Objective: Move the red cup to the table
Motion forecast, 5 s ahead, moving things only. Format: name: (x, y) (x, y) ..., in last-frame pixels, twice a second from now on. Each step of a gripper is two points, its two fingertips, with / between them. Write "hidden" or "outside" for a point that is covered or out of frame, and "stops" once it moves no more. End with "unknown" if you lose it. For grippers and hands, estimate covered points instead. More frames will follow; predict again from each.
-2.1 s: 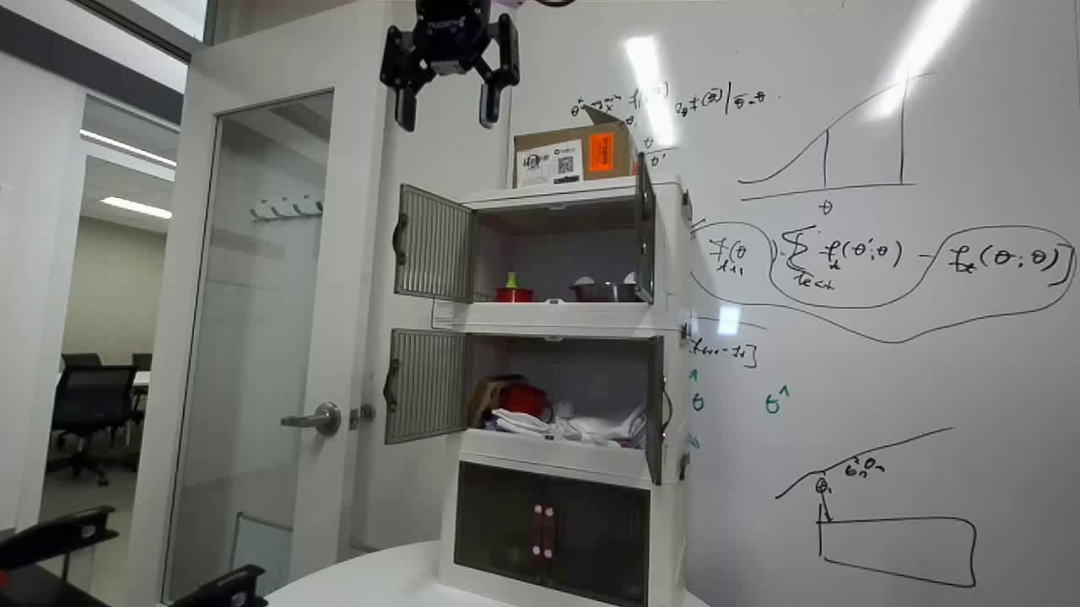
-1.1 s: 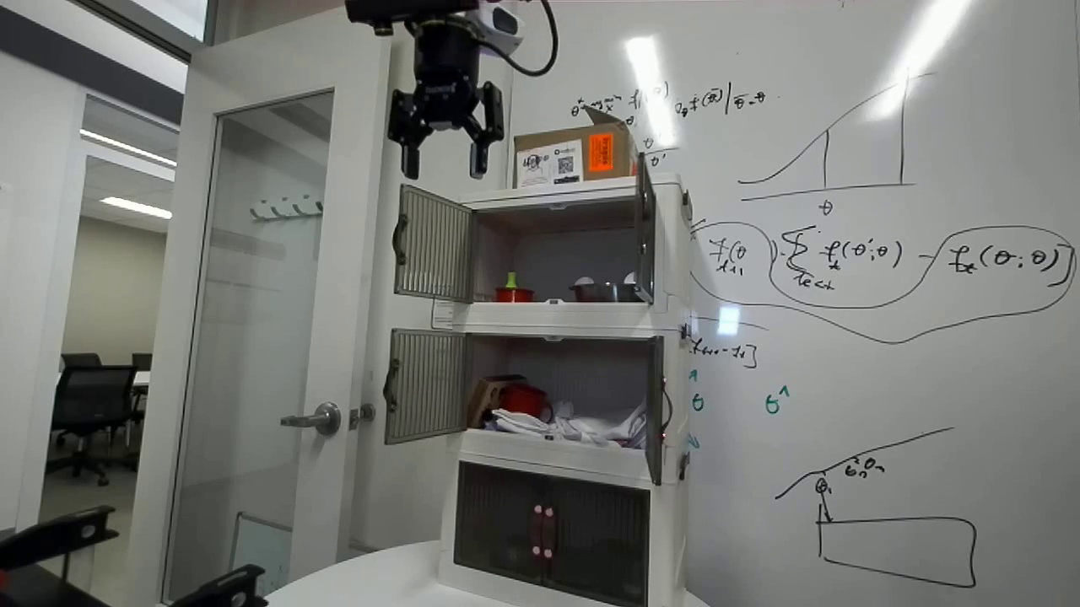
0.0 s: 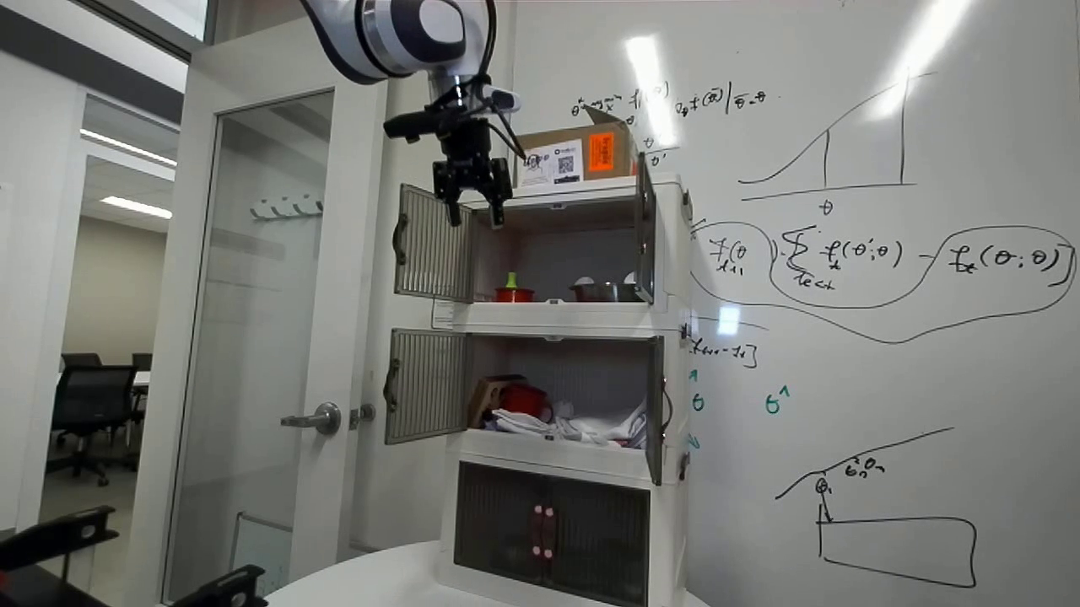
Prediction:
gripper: (498, 230)/(460, 229) (498, 239)/(462, 236) (500, 246)/(476, 236) (506, 256)/(493, 239) (510, 282)/(501, 263) (516, 285)/(509, 264) (514, 292)/(507, 271) (518, 295)/(512, 274) (528, 297)/(523, 279) (524, 303)/(520, 285) (524, 304)/(522, 299)

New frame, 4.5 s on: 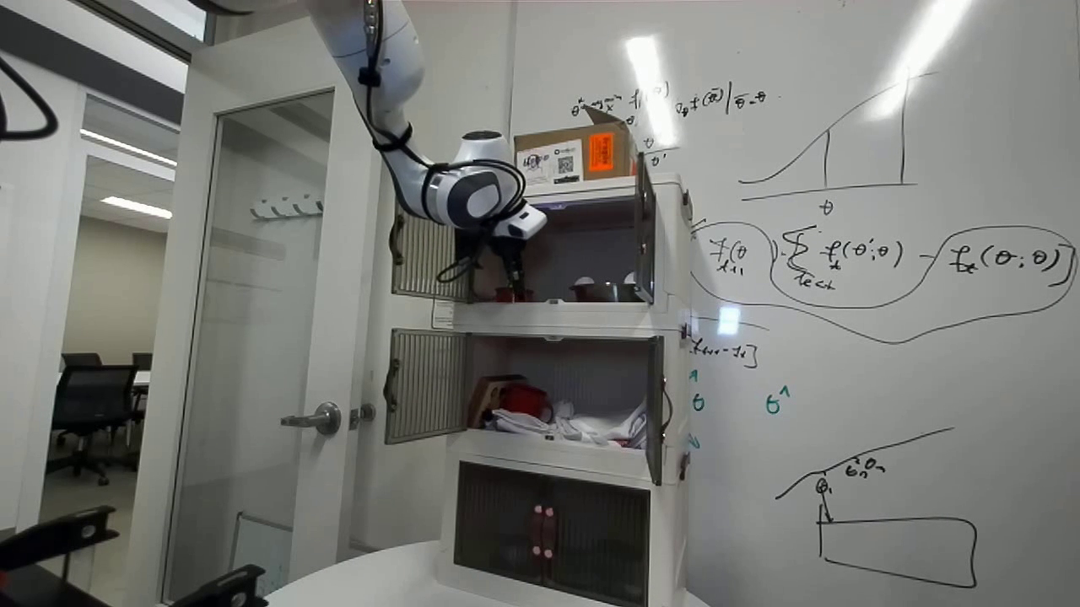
red cup: (515, 305) (516, 302) (515, 297) (515, 280) (514, 270) (503, 287) (513, 347) (513, 347) (528, 430) (528, 547) (493, 604)
green plastic toy: hidden hidden hidden hidden hidden (517, 272) (525, 327) (525, 327) (540, 407) (542, 520) (515, 584)
gripper: (524, 303)/(520, 286) (523, 303)/(523, 299) (523, 302)/(523, 301) (525, 274)/(525, 272) (524, 259)/(524, 258) (518, 280)/(518, 279) (522, 337)/(522, 336) (523, 337)/(522, 336) (532, 414)/(532, 412) (529, 539)/(531, 536) (490, 602)/(492, 600)

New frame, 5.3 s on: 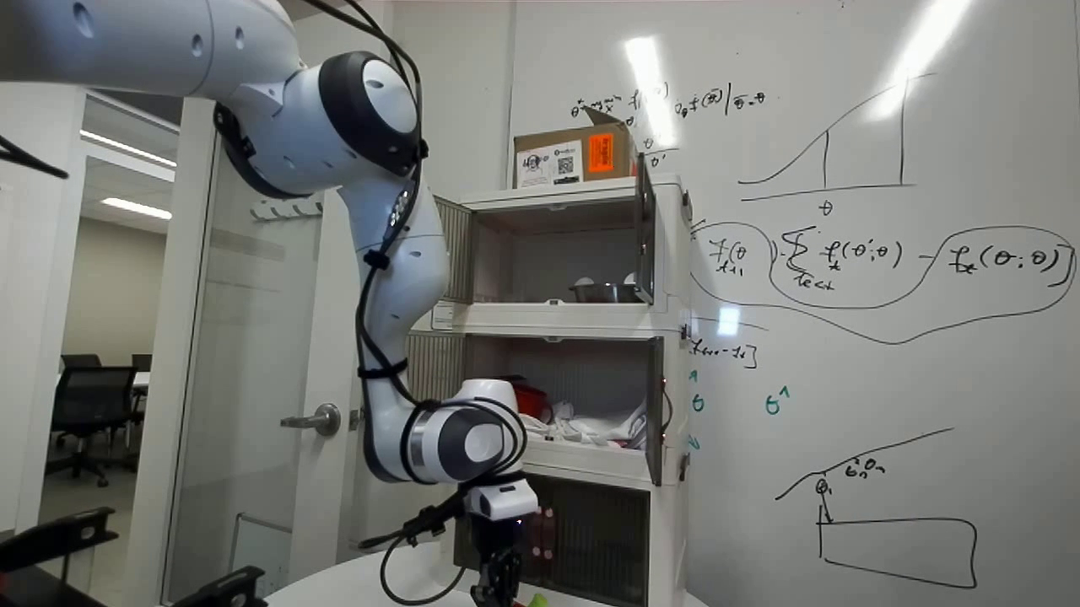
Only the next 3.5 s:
gripper: outside outside outside (542, 600)/(548, 576) (536, 510)/(521, 501) (480, 430)/(451, 423) (449, 356)/(403, 349) (452, 283)/(401, 276)

